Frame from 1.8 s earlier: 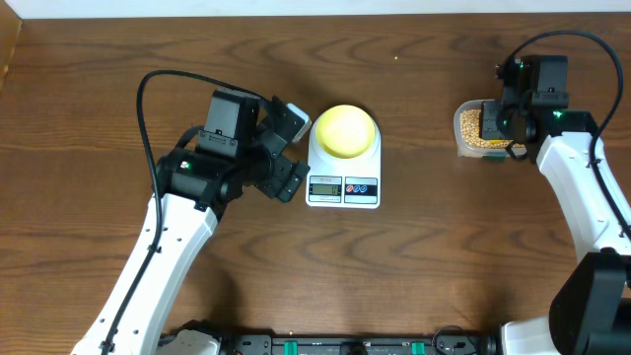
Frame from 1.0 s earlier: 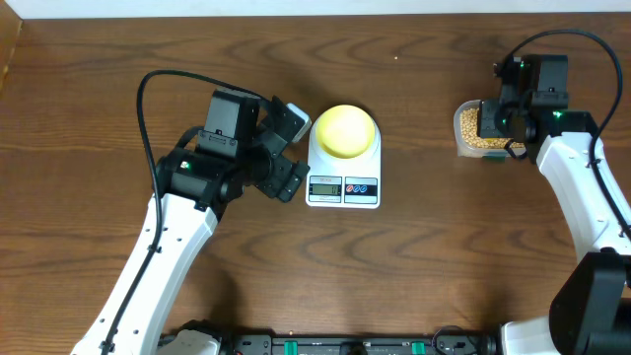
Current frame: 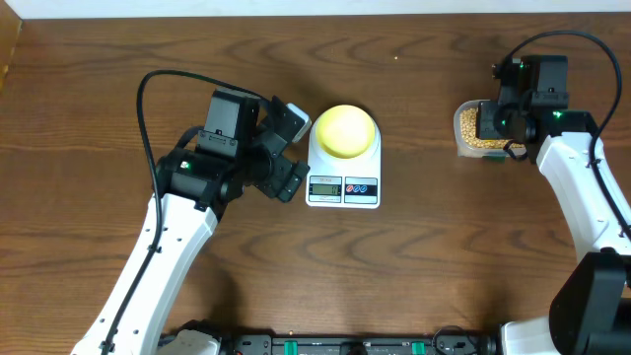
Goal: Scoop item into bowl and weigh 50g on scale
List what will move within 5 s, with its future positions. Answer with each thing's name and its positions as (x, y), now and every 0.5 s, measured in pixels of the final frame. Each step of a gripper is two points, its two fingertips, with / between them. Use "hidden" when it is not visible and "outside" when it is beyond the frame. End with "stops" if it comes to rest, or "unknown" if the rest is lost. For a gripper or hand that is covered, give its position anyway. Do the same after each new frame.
yellow measuring scoop: hidden hidden hidden hidden (495, 128) (496, 128) (501, 128) (507, 124) (513, 116) (514, 111) (506, 109)
robot's right gripper: (487, 115)/(487, 115) (482, 119)/(482, 119) (489, 125)/(489, 125) (504, 127)/(504, 127) (501, 126)/(501, 126) (504, 128)/(504, 128) (517, 129)/(517, 129) (534, 126)/(534, 126) (551, 120)/(551, 120) (552, 117)/(552, 117) (548, 116)/(548, 116)

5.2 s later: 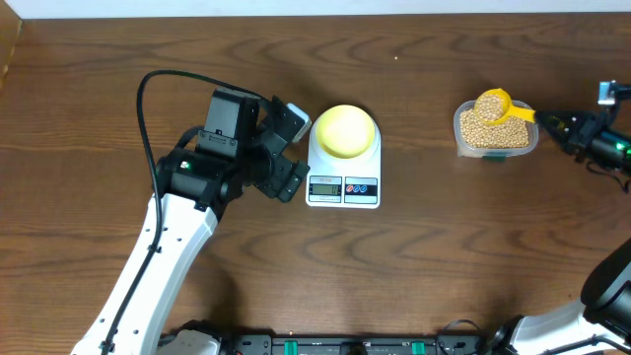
yellow measuring scoop: (501, 108) (476, 106) (455, 106) (444, 105) (426, 104) (398, 108) (378, 108) (366, 110) (359, 111) stops
robot's right gripper: (537, 114)/(537, 114) (512, 109)/(512, 109) (490, 107)/(490, 107) (481, 105)/(481, 105) (461, 98)/(461, 98) (428, 101)/(428, 101) (407, 101)/(407, 101) (394, 103)/(394, 103) (384, 105)/(384, 105) (377, 107)/(377, 107) (378, 107)/(378, 107)

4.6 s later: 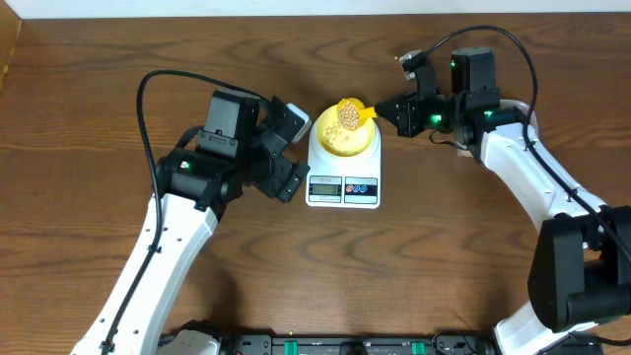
robot's right gripper: (377, 107)/(377, 107) (378, 107)/(378, 107) (378, 107)/(378, 107) (376, 113)/(376, 113) (376, 119)/(376, 119) stops

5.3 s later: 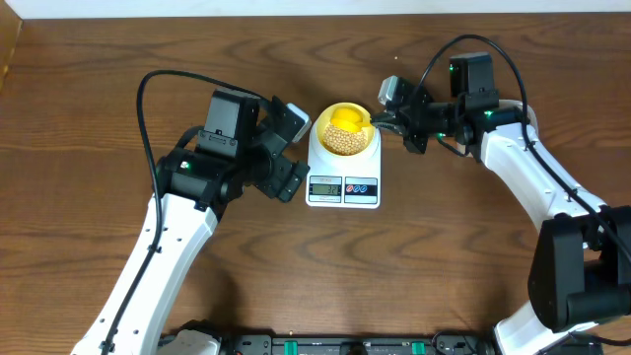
yellow measuring scoop: (349, 120) (346, 121) (359, 98) (428, 71) (484, 88) hidden hidden hidden (489, 125) (488, 129) (490, 131)
robot's right gripper: (373, 120)/(373, 120) (371, 121)/(371, 121) (379, 105)/(379, 105) (442, 76)/(442, 76) (502, 88)/(502, 88) (520, 114)/(520, 114) (520, 118)/(520, 118) (510, 126)/(510, 126) (490, 127)/(490, 127) (486, 129)/(486, 129) (500, 128)/(500, 128)

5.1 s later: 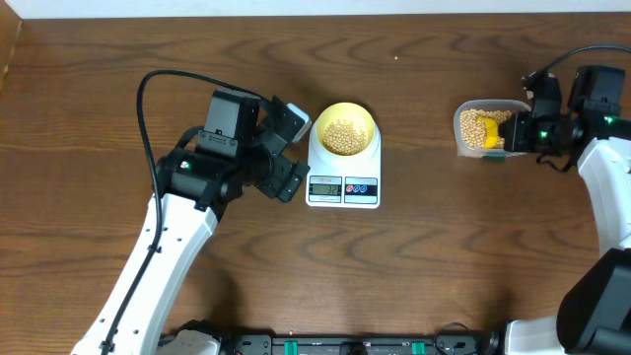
yellow measuring scoop: (492, 131) (496, 131) (503, 132) (511, 129) (513, 122) (508, 115) (502, 109) (485, 106) (455, 106) (422, 109) (395, 113)
robot's right gripper: (502, 129)/(502, 129) (508, 133)/(508, 133) (525, 134)/(525, 134) (540, 130)/(540, 130) (546, 125)/(546, 125) (543, 119)/(543, 119) (541, 115)/(541, 115) (522, 110)/(522, 110) (488, 108)/(488, 108) (455, 107)/(455, 107) (427, 108)/(427, 108)

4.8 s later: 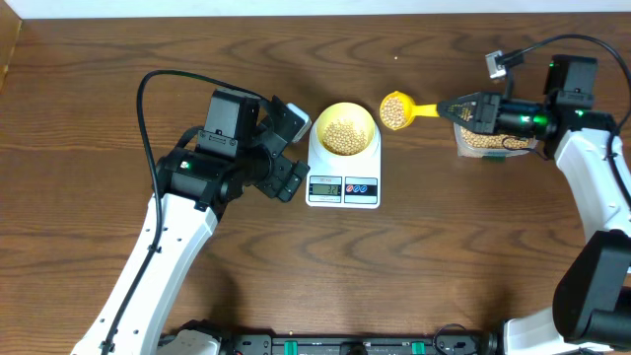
yellow measuring scoop: (404, 110) (382, 116) (371, 118) (364, 115) (358, 114) stops
robot's right gripper: (437, 107)/(437, 107) (413, 111)/(413, 111) (398, 113)/(398, 113) (387, 108)/(387, 108) (379, 110)/(379, 110) stops

